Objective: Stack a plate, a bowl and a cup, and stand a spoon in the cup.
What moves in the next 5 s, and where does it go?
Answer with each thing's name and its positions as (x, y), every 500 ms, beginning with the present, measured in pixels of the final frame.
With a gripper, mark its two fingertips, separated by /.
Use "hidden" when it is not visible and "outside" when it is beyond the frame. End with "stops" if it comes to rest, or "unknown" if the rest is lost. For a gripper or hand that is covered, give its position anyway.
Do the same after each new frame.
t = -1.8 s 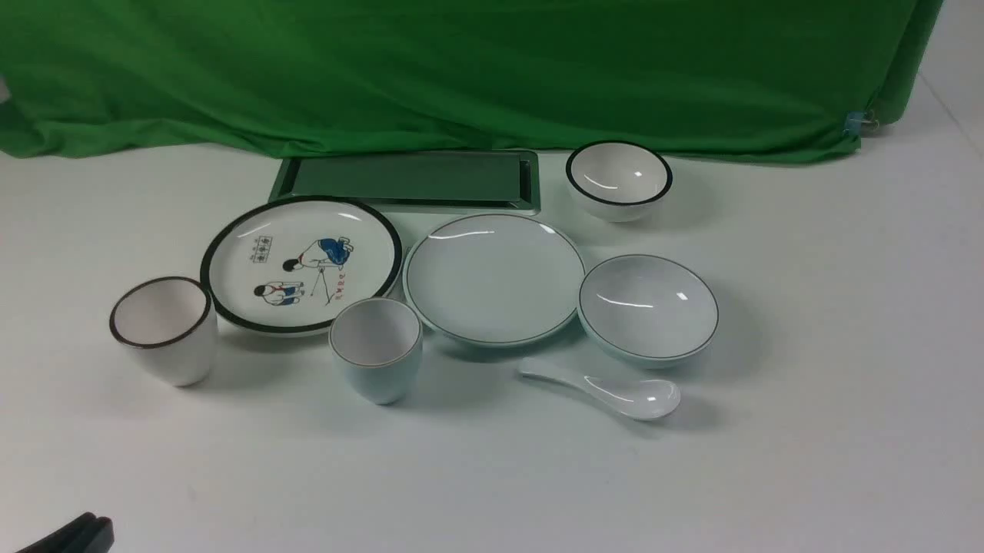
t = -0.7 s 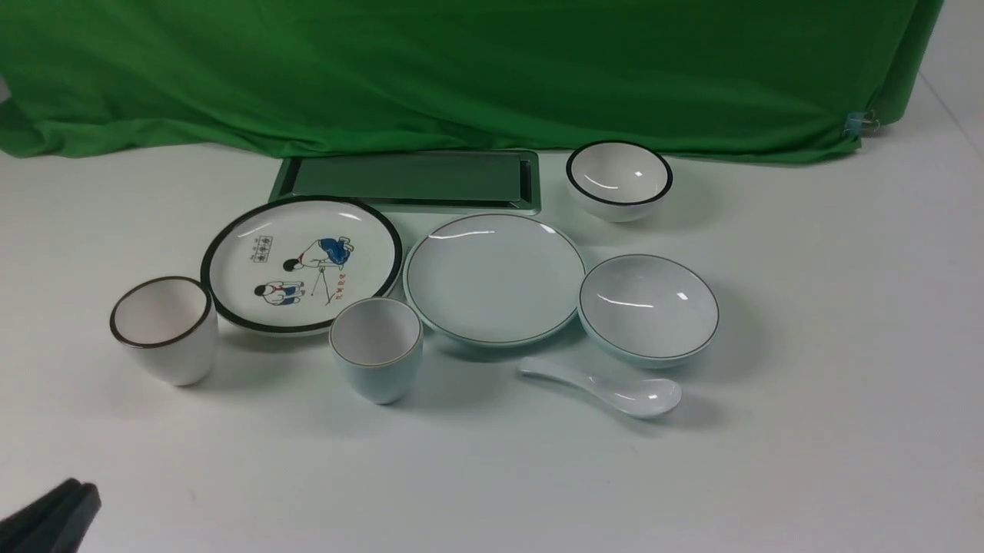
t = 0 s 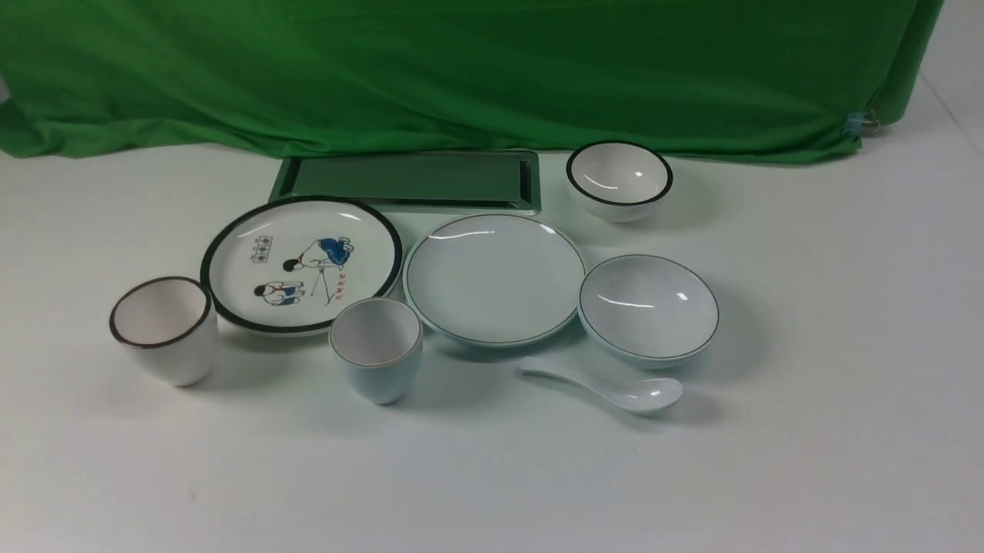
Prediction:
pale blue bowl: (649, 310) (649, 310) (649, 310) (649, 310) (605, 242) (525, 221) (488, 238) stops
pale blue cup: (377, 350) (377, 350) (377, 350) (377, 350) (377, 350) (377, 350) (377, 350) (384, 335) (441, 218) (478, 221) (488, 226)
robot's left gripper: outside (136, 164)/(138, 164) (297, 279)/(299, 279) (278, 280)/(285, 282) (216, 242)/(228, 245) (256, 288)/(269, 290) (306, 306)/(350, 315) (357, 323)/(363, 324) (415, 168)/(419, 168) (470, 215)/(473, 217) (440, 189)/(481, 207)
robot's right gripper: outside outside (827, 427)/(831, 425) (674, 288)/(712, 275) (676, 241)/(682, 238) (532, 215)/(538, 213) (516, 226)/(551, 214) (557, 139)/(588, 124) (637, 24)/(663, 12) (635, 130)/(658, 118) (624, 108)/(664, 88)

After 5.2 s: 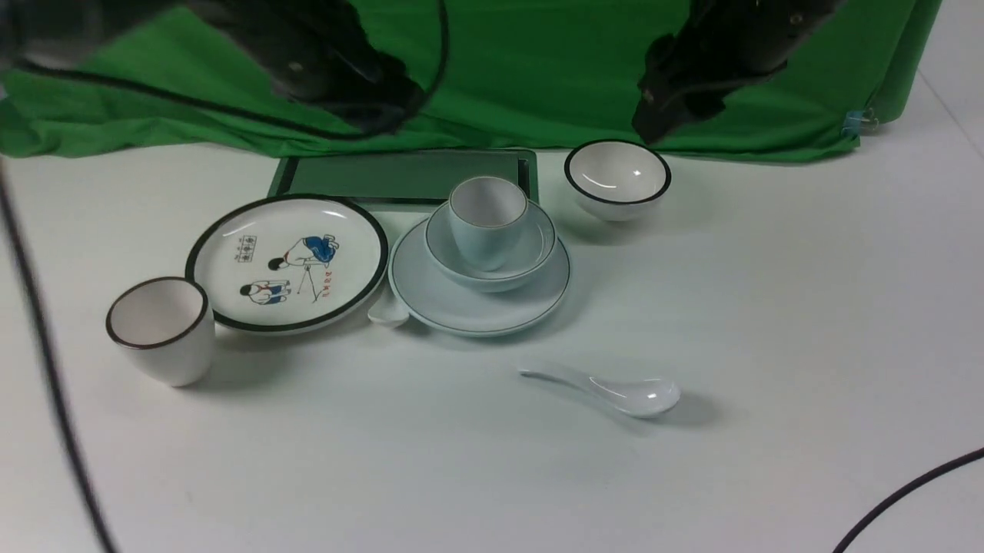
pale blue soup spoon: (604, 392) (604, 392) (580, 348) (482, 155) (473, 163) (476, 178) stops
robot's left gripper: (350, 104)/(390, 120) (97, 254)/(97, 254) (67, 286)/(68, 286) (84, 277)/(85, 277) (87, 273)/(87, 273) (83, 267)/(83, 267) (117, 298)/(119, 298) (112, 280)/(113, 280) (87, 232)/(89, 232) (79, 209)/(81, 209) (81, 195)/(83, 195)
robot's right gripper: (640, 142)/(677, 117) (547, 380)/(573, 336) (542, 367)/(550, 355) (437, 85)/(452, 75) (428, 117)/(462, 99) outside outside outside outside outside outside

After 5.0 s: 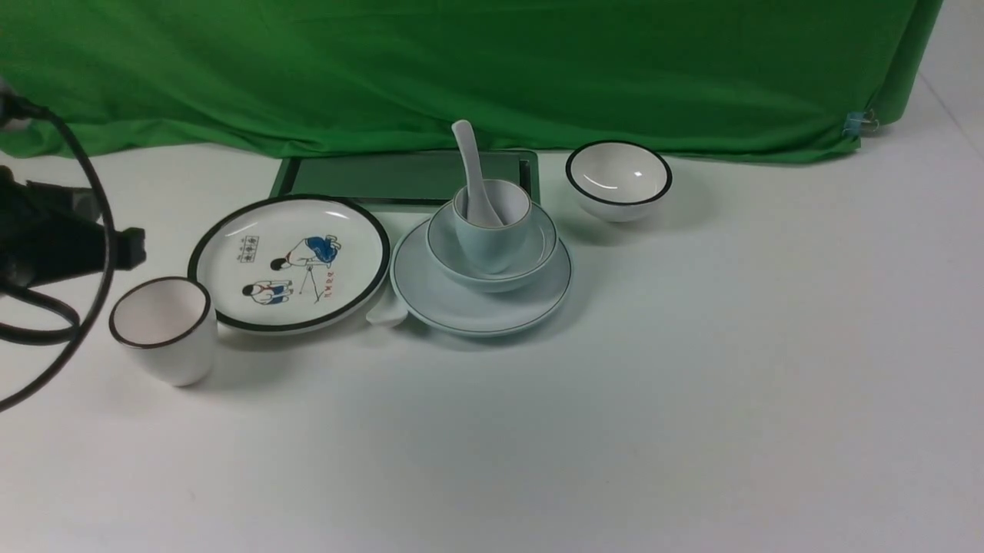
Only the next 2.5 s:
robot's left gripper: (81, 198)/(83, 199) (3, 82)/(6, 82) outside (24, 511)/(26, 511) stops

